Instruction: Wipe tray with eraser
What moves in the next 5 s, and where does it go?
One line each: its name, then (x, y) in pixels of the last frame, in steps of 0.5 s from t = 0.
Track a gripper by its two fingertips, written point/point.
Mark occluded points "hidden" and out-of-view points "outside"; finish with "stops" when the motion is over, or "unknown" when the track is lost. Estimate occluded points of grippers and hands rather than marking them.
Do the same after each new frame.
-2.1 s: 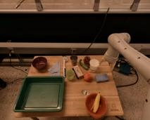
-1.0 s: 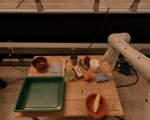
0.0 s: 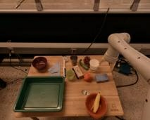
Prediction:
whiteboard eraser: (78, 72) (78, 72) (78, 72) (78, 72) (78, 72) (78, 72) (78, 72) (78, 72) (78, 72) (79, 71) (81, 71)
robot's right gripper: (110, 72)/(99, 66) (106, 73)/(94, 67) (92, 73)/(80, 69) (87, 71)/(75, 69) (85, 71)/(73, 69) (82, 71)/(71, 69) (82, 70)/(71, 69) (83, 71)/(72, 71) (81, 73)/(74, 73) (78, 72)/(77, 72) (80, 69)/(79, 69)

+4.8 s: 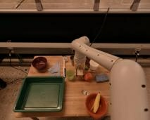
whiteboard eraser: (80, 70) (83, 71) (82, 81) (76, 85) (69, 89) (65, 91) (58, 90) (52, 90) (51, 91) (48, 92) (41, 94)
robot's right gripper: (79, 70)/(78, 70) (82, 70)/(81, 70) (81, 79)/(80, 79) (71, 86)/(70, 86) (63, 89)/(62, 89) (63, 89)/(62, 89) (58, 88)/(57, 89) (50, 89)/(49, 89) (51, 89)/(50, 90) (47, 91)/(46, 92) (40, 94)/(39, 94)

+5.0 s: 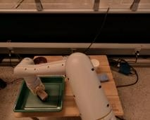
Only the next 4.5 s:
whiteboard eraser: (41, 94) (44, 99) (52, 95) (52, 89) (44, 90) (43, 95) (44, 98) (54, 93) (50, 93) (48, 93)
robot's right gripper: (40, 94)/(39, 94) (42, 99)/(41, 100) (50, 96)/(49, 96) (51, 89)/(50, 90) (41, 90)/(40, 91) (34, 98)/(33, 99) (42, 99)/(41, 100) (54, 92)/(48, 96) (54, 86)/(40, 96) (52, 87)/(38, 97)

